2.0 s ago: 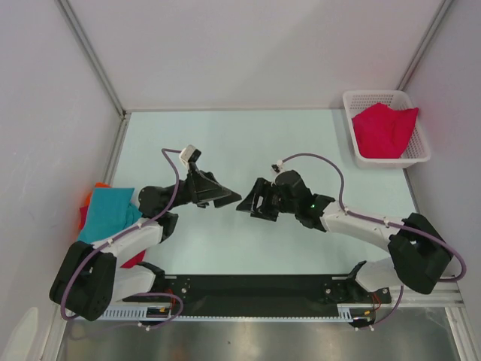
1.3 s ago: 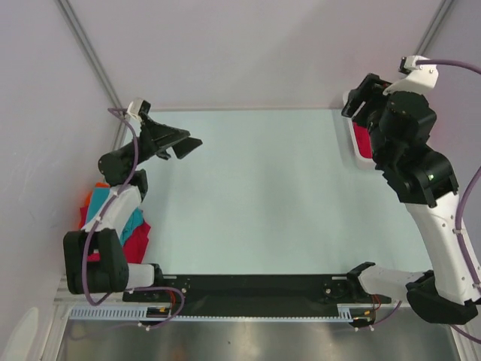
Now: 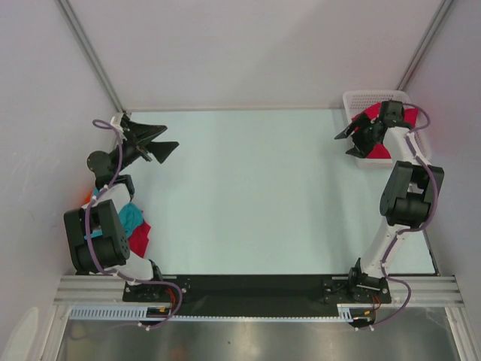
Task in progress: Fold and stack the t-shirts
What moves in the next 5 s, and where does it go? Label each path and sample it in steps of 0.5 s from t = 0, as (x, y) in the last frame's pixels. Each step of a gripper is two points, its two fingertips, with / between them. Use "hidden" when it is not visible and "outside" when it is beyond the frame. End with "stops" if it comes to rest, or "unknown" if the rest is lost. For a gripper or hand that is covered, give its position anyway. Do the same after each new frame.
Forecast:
white plastic basket: (386, 128) (386, 128) (386, 128) (386, 128) (386, 130) (355, 135) (288, 147) (253, 155) (249, 156) stops
crimson t-shirt: (384, 131) (384, 131) (384, 131) (384, 131) (386, 134) (356, 138) (289, 149) (254, 156) (249, 159) stops
robot's left gripper: (177, 141)/(165, 126) (178, 143)/(166, 127) (178, 144)/(166, 128) (178, 142)/(166, 126) (179, 143)/(167, 128) (180, 144)/(168, 128) (180, 144)/(168, 129) (181, 145)/(168, 131) (180, 144)/(168, 129) (181, 144)/(168, 129) (187, 146)/(175, 132)
robot's right gripper: (336, 138)/(347, 151) (334, 131)/(346, 142) (342, 130)/(361, 136) (340, 144)/(359, 147) (345, 156)/(362, 158) (330, 160)/(332, 160) (249, 189)/(252, 187) (234, 200)/(239, 198) (217, 190)/(229, 186) (225, 183)/(241, 179) (248, 173)/(268, 171)

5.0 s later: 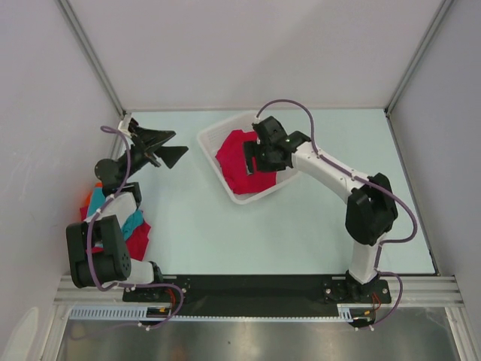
white plastic basket: (249, 156) (246, 152) (246, 152) (246, 152) (246, 152) (246, 152) (244, 151) (242, 150) (212, 147) (180, 162) (179, 162)
crimson t-shirt: (249, 159) (245, 156) (258, 136) (299, 118) (343, 129) (316, 176) stops
robot's left gripper: (187, 146)/(175, 132) (187, 146)/(175, 132) (187, 146)/(175, 132) (190, 147)/(178, 132) (198, 151)/(188, 135) stops
robot's right gripper: (248, 173)/(268, 170) (251, 169)/(268, 168) (260, 163)/(260, 163) (323, 68)/(323, 68) (323, 150)/(323, 150) (312, 138)/(333, 140) (300, 147)/(315, 149) (280, 164)/(294, 164) (240, 163)/(243, 162) (209, 174)/(218, 173) (220, 147)/(233, 148)

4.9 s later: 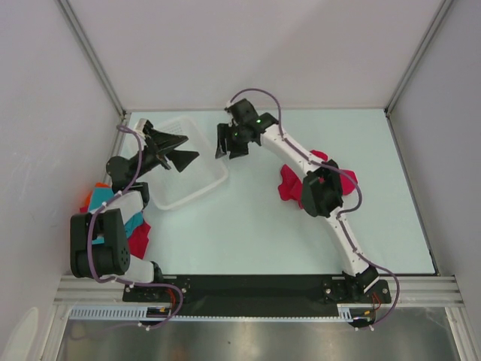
white plastic basket: (179, 162) (179, 162) (179, 162) (179, 163) (181, 165) (182, 166) (182, 166) (182, 166) (180, 164) (170, 154) (166, 148)
robot's left gripper: (198, 152)/(188, 137) (223, 176)/(216, 156) (252, 189)/(252, 175) (220, 153)/(244, 156) (209, 190)/(232, 200) (204, 183)/(229, 194) (220, 185)/(244, 199) (233, 200)/(256, 215) (216, 199)/(240, 209) (186, 199)/(211, 199) (157, 206)/(180, 196)
robot's right gripper: (217, 156)/(230, 157) (234, 118)/(248, 117) (256, 152)/(270, 152) (263, 146)/(277, 146) (266, 151)/(279, 152) (265, 160)/(278, 160) (267, 164)/(280, 164) (270, 167)/(283, 168) (281, 169)/(294, 169) (287, 170)/(300, 171) (288, 171)/(301, 172)

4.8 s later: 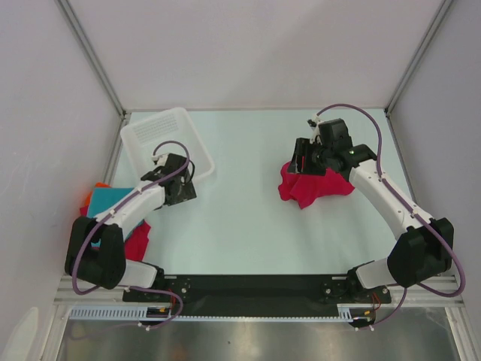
white plastic basket: (167, 149) (164, 147) (162, 146) (160, 146) (152, 144) (132, 141) (128, 141) (127, 140) stops
robot's left gripper: (162, 204)/(186, 197) (165, 190)/(189, 182) (187, 169)/(212, 165) (216, 159)/(238, 159) (208, 174)/(227, 168) (184, 176)/(203, 166) (170, 174)/(188, 162) (162, 143)/(180, 131) (143, 142)/(159, 128) (192, 137)/(208, 129) (214, 192)/(227, 187)
robot's right gripper: (288, 170)/(301, 171) (286, 172)/(299, 172) (281, 173)/(293, 174) (284, 172)/(296, 173) (291, 171)/(304, 172) (290, 175)/(302, 175) (291, 176)/(304, 177) (291, 179)/(303, 179) (289, 183)/(302, 183) (273, 194)/(286, 194) (282, 207)/(295, 208)

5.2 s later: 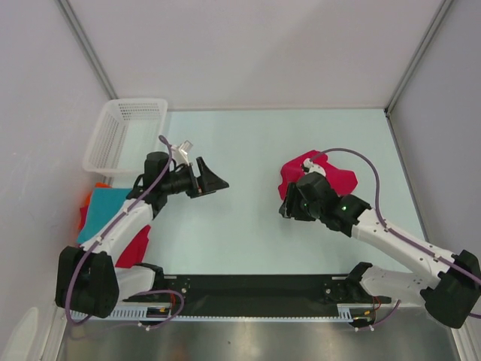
crimson t-shirt: (315, 178) (315, 178) (315, 178) (315, 178) (315, 178) (315, 178) (315, 178) (315, 178) (315, 178) (305, 179) (277, 180)
robot's left gripper: (216, 190)/(228, 185) (224, 128)/(239, 121) (221, 165)/(238, 156) (224, 185)/(240, 177) (248, 185)/(256, 173) (265, 183)/(265, 166) (283, 180)/(296, 174) (279, 192)/(294, 187) (287, 197)/(287, 197) (275, 171)/(275, 171) (255, 155)/(255, 155)
robot's right gripper: (280, 210)/(294, 211) (279, 202)/(294, 205) (275, 213)/(290, 213) (267, 205)/(283, 203) (268, 194)/(284, 192) (283, 188)/(300, 188) (296, 187)/(314, 188) (304, 189)/(322, 191) (302, 190)/(319, 191) (295, 191)/(312, 193) (281, 198)/(299, 199)

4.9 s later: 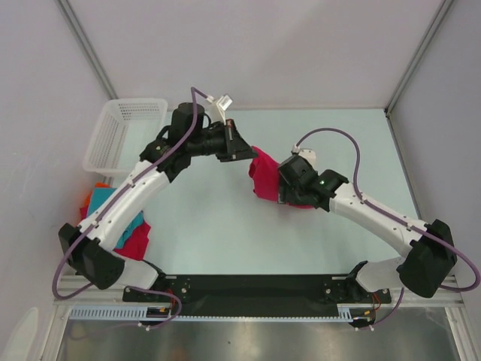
crimson t-shirt: (280, 180) (251, 180) (196, 186) (205, 163) (216, 133) (227, 155) (230, 173) (217, 176) (215, 184) (213, 183) (214, 192)
robot's left gripper: (258, 154)/(258, 154) (225, 149)/(225, 149) (210, 127)/(210, 127) (230, 123)/(230, 123) (221, 65)/(221, 65) (212, 65)/(212, 65) (202, 86)/(202, 86) (176, 97)/(176, 97) (171, 104)/(171, 104) (169, 106)/(169, 106) (139, 114)/(139, 114)
robot's right gripper: (283, 197)/(300, 198) (278, 203)/(295, 204) (276, 206)/(294, 207) (272, 207)/(289, 207) (265, 208)/(283, 207) (258, 206)/(275, 204) (256, 207)/(273, 205) (248, 224)/(265, 220) (238, 262)/(254, 255) (248, 254)/(248, 254) (280, 200)/(280, 200)

